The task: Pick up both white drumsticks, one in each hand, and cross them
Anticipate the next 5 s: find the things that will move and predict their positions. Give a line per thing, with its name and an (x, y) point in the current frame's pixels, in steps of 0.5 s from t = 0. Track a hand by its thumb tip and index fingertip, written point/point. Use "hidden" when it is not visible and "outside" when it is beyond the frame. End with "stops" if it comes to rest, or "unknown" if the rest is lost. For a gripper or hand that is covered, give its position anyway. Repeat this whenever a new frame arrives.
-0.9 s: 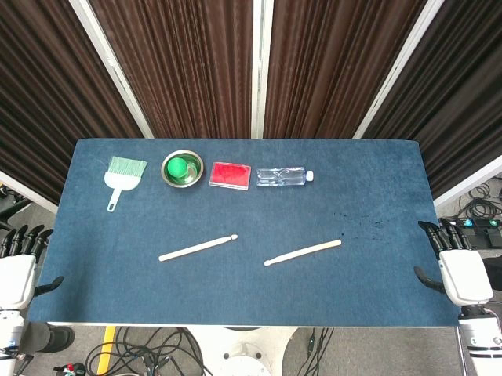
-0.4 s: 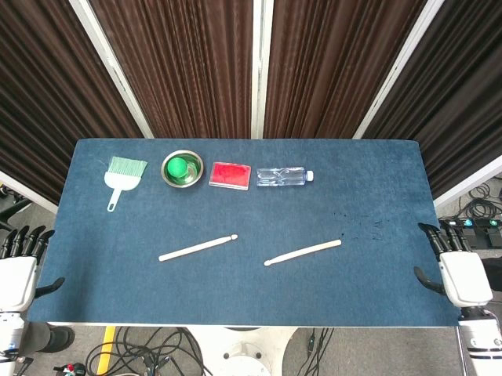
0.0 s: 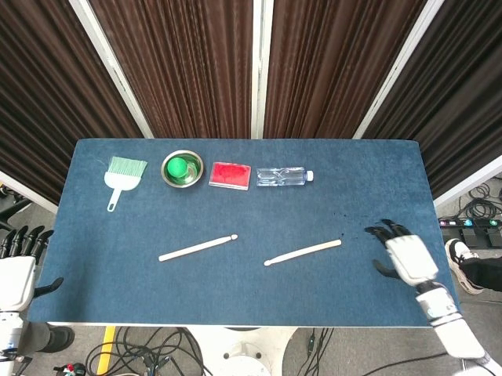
white wooden drumstick: (303, 252) (303, 252) (303, 252) (302, 251) (302, 251) (308, 236) (331, 215) (347, 208) stops
left robot hand: (63, 278)/(53, 231) (59, 280)/(48, 232) (60, 280)/(49, 233) (57, 282)/(47, 234) (56, 284)/(45, 237) (82, 264)/(77, 222) (132, 254)/(133, 224) (168, 258)/(175, 236) (175, 262)/(176, 245) stops
right robot hand: (373, 261)/(365, 230) (331, 255)/(322, 237) (327, 251)/(321, 241) (325, 250)/(319, 240) (324, 250)/(318, 240) (334, 236)/(329, 225) (359, 221)/(355, 208) (373, 216)/(370, 203) (372, 218)/(368, 205) stops

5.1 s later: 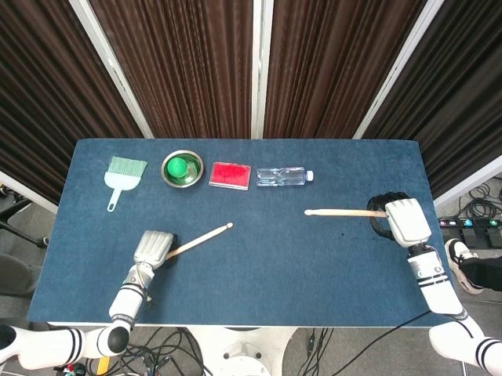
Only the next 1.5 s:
white wooden drumstick: (198, 242) (205, 229) (231, 220) (252, 224)
white wooden drumstick: (347, 212) (340, 225) (293, 241) (264, 241)
left robot hand: (175, 259)/(177, 247) (180, 251)/(183, 239) (200, 244)/(206, 230) (219, 244)/(224, 230)
right robot hand: (372, 220)/(369, 207) (363, 235)/(360, 222) (314, 253)/(310, 239) (285, 255)/(281, 240)

